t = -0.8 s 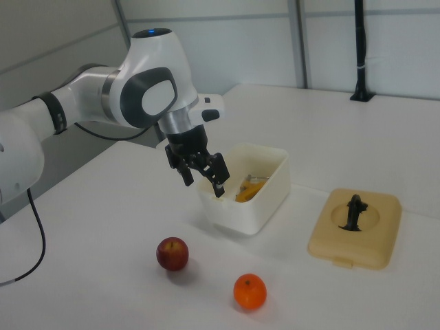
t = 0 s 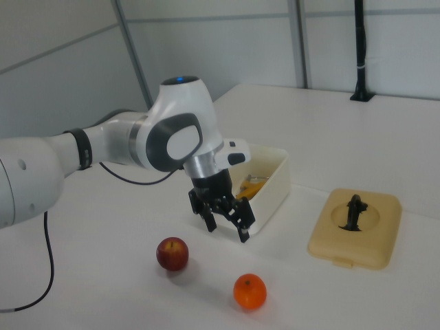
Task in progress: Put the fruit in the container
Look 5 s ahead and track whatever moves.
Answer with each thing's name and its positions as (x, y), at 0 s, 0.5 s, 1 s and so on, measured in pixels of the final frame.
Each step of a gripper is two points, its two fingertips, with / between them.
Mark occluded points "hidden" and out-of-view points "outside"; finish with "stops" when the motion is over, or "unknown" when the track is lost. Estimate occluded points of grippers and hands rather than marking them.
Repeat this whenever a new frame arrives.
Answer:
orange: (250, 291) (250, 291) (250, 286) (251, 262) (251, 242) (249, 226) (248, 211) stops
red apple: (173, 254) (173, 254) (173, 254) (173, 254) (173, 254) (173, 254) (173, 254) (173, 254) (173, 254) (174, 248) (177, 228)
gripper: (245, 239)/(215, 230) (258, 277)/(227, 269) (264, 296)/(234, 289) (267, 290)/(244, 283) (263, 221)/(242, 209) (244, 191)/(231, 175) (241, 192)/(231, 172) (225, 190)/(210, 174) (196, 224)/(176, 214) (184, 243)/(163, 236) (182, 255)/(161, 249)

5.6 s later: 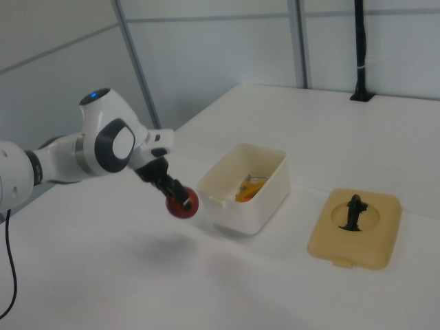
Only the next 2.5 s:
red apple: (182, 202) (201, 193) (220, 185) (239, 176) stops
gripper: (189, 207)/(173, 197) (228, 181)/(217, 163) (235, 178)/(224, 158) (209, 200)/(184, 189) (234, 205)/(207, 195) (244, 201)/(216, 190)

